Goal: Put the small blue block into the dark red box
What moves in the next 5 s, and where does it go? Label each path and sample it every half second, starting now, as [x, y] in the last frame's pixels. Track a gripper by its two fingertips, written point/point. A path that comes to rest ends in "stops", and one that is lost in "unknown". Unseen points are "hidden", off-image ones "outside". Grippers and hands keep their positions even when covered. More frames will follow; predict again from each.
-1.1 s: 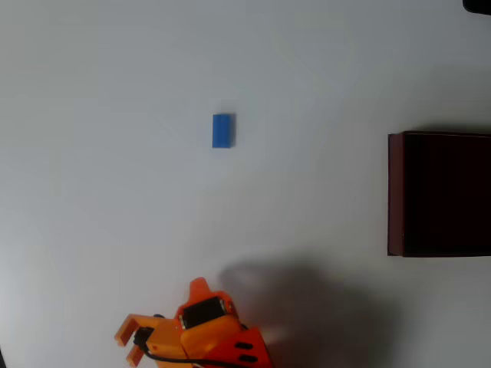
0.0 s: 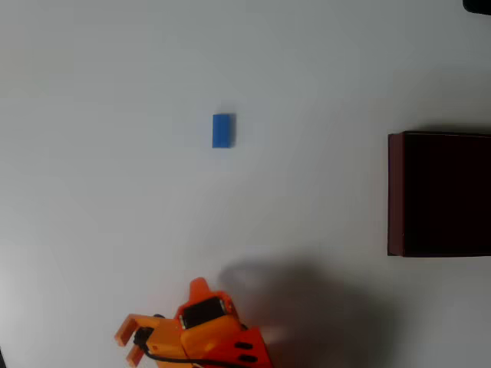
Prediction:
orange robot gripper: [199, 279]/[197, 285] [199, 279]/[197, 285] [199, 279]/[197, 285] [199, 279]/[197, 285] [204, 271]/[199, 279] [230, 233]/[206, 248] [256, 195]/[213, 216] [250, 173]/[212, 185] [244, 151]/[210, 154] [240, 141]/[211, 142] [235, 134]/[212, 134]

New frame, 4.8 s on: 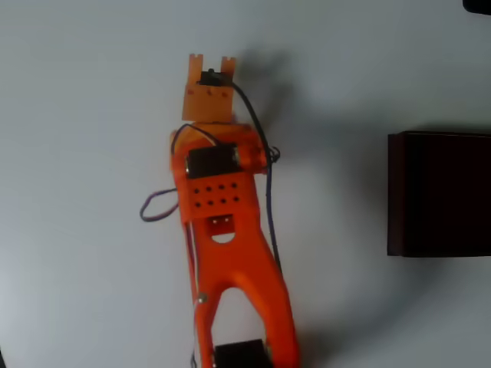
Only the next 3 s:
orange robot gripper: [237, 135]/[212, 135] [231, 132]/[213, 132] [300, 141]/[282, 143] [435, 203]/[417, 202] [460, 198]/[426, 193] [361, 194]/[322, 223] [205, 261]/[204, 273]

